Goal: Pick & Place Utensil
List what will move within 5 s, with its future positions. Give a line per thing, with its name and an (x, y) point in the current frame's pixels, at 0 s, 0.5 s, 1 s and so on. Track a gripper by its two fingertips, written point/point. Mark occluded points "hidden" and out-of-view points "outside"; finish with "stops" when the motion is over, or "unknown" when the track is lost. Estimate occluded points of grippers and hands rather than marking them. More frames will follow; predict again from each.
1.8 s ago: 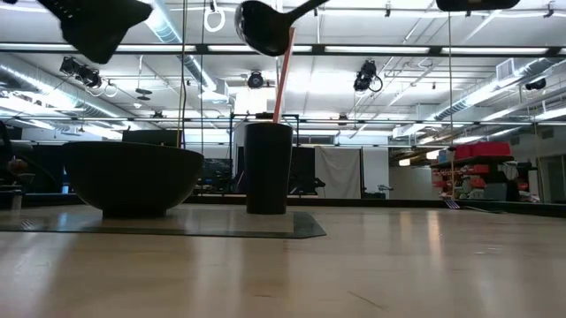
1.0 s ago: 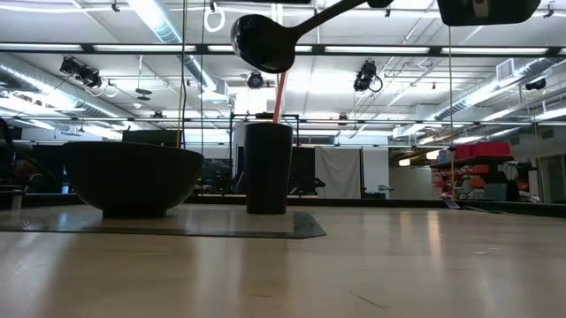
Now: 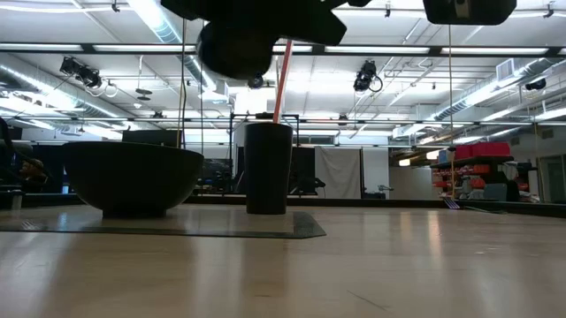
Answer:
dark metal spoon: (279, 28) (261, 26) (113, 15) (58, 30) (27, 24) (55, 23) (69, 25) (66, 25) (71, 25) (91, 46) (121, 91)
robot's left gripper: (342, 42)/(343, 41) (305, 39)/(305, 39) (148, 30)/(148, 30) (98, 40)/(98, 39) outside outside outside outside outside outside outside
robot's right gripper: outside outside outside outside outside outside outside outside outside outside (104, 34)/(105, 34)

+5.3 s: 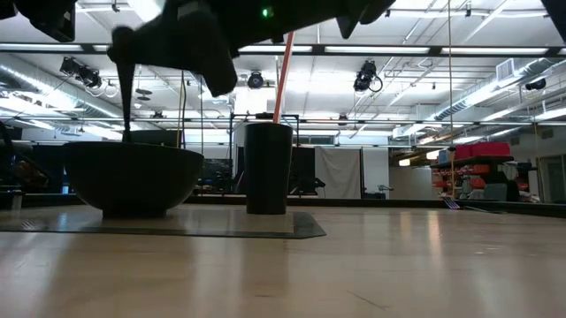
dark metal spoon: (126, 110) (132, 124) (134, 131) (134, 134) stops
robot's right gripper: (112, 52)/(112, 51) (123, 79)/(123, 78) (120, 79)/(124, 75) (121, 82)/(128, 75) outside outside (386, 11)/(400, 13) (445, 117)/(463, 115) (454, 181)/(471, 178) (464, 211)/(482, 209) (469, 199)/(488, 199)

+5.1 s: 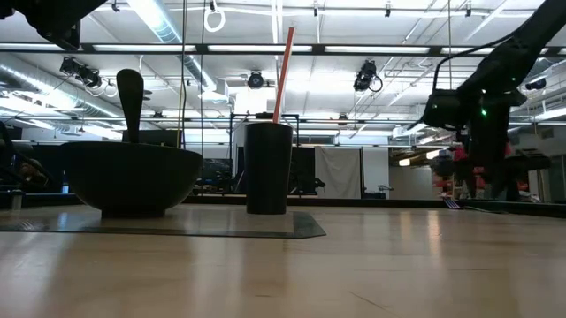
iridescent purple fork: (469, 208) (469, 208) (461, 208) (469, 211) (470, 212) (466, 212) (462, 211) (460, 211) (461, 189) (467, 135) (391, 54)
robot's right gripper: (475, 200)/(494, 199) (477, 212)/(492, 212) (467, 219)/(480, 220) (455, 196)/(467, 198) (450, 209)/(461, 210) (448, 214)/(459, 214) (445, 209)/(456, 208) (447, 220)/(455, 219) (448, 215)/(449, 214) (451, 150)/(452, 151) (450, 39)/(451, 42)

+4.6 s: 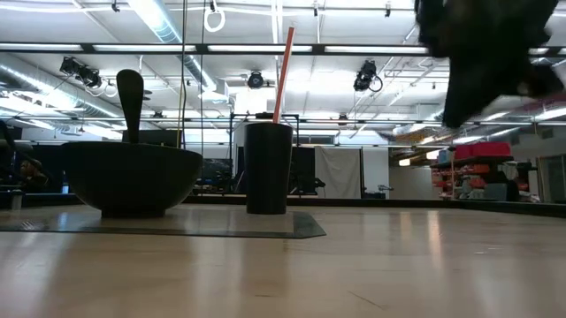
iridescent purple fork: (469, 124) (371, 37) (228, 2) (231, 6) (216, 11) (178, 10) hidden (9, 22) hidden (10, 12) (18, 12)
robot's left gripper: outside outside outside outside (272, 1)/(272, 0) outside outside (55, 3)/(55, 3) outside outside outside
robot's right gripper: (453, 125)/(453, 126) (412, 18)/(414, 21) outside outside outside outside outside outside outside outside outside

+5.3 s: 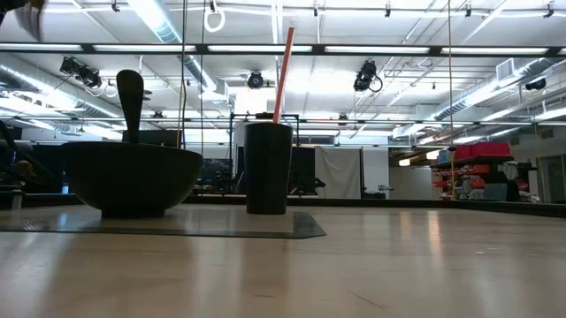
iridescent purple fork: (29, 12) (104, 74) (147, 118) (155, 131) (154, 133) (155, 136) (153, 140) stops
robot's right gripper: outside outside (147, 59)/(147, 59) (157, 86)/(158, 86) (154, 88)/(157, 86) (156, 94)/(160, 89) (154, 92)/(159, 87) (139, 9)/(149, 11) outside outside outside

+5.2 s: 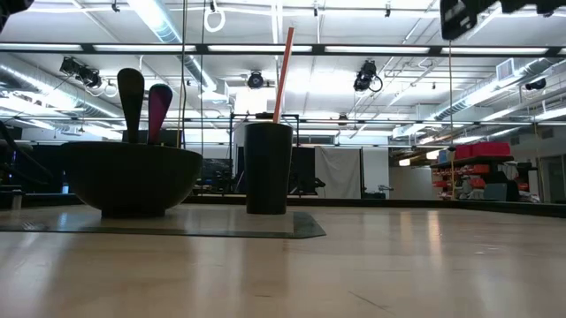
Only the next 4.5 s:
robot's left gripper: outside outside outside outside (134, 17)/outside (136, 28)/(117, 9) (138, 49)/(119, 34) (140, 63)/(123, 50) (140, 70)/(124, 57) (141, 73)/(125, 55)
robot's right gripper: outside outside (455, 1)/(452, 4) (448, 23)/(446, 26) (449, 37)/(447, 39) (450, 40)/(448, 42) (449, 41)/(448, 43) (450, 47)/(449, 49) (447, 66)/(445, 68) (447, 70)/(445, 72)

